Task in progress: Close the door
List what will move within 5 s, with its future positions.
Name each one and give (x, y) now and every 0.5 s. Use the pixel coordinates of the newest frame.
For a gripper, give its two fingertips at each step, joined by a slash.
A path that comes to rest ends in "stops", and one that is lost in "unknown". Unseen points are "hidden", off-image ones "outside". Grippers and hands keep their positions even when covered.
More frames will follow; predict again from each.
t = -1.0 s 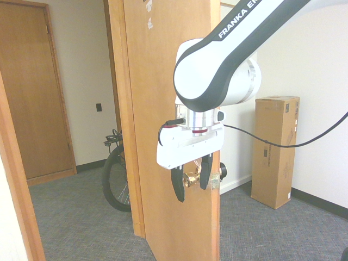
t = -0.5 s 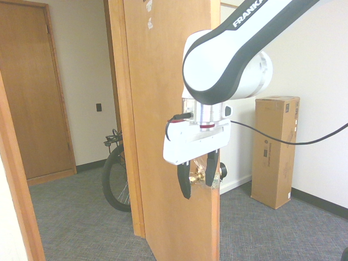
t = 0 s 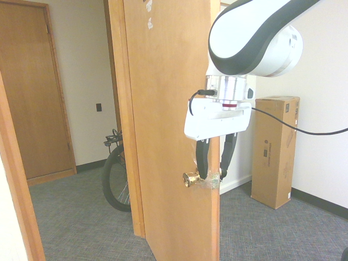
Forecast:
wooden door with brass knob: (176, 124) (176, 124) (176, 124) (176, 124) (172, 124) (162, 124) (121, 122) (93, 122) (87, 123) stops
white gripper with black fingers: (204, 179)/(222, 171) (220, 162)/(241, 158) (224, 149)/(245, 149) (229, 137)/(249, 141) (217, 133)/(237, 138) (180, 139)/(200, 144) (120, 140)/(142, 146) (72, 139)/(97, 144) (66, 141)/(92, 146) (77, 150)/(98, 153) (76, 147)/(87, 149)

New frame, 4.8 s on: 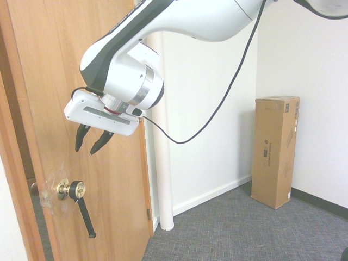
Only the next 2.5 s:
wooden door with brass knob: (88, 123) (88, 123) (88, 123) (85, 124) (78, 124) (76, 125)
white gripper with black fingers: (77, 152)/(91, 154) (74, 140)/(80, 141) (63, 133)/(66, 134) (47, 135)/(49, 137) (34, 144)/(37, 145) (28, 147)/(31, 148)

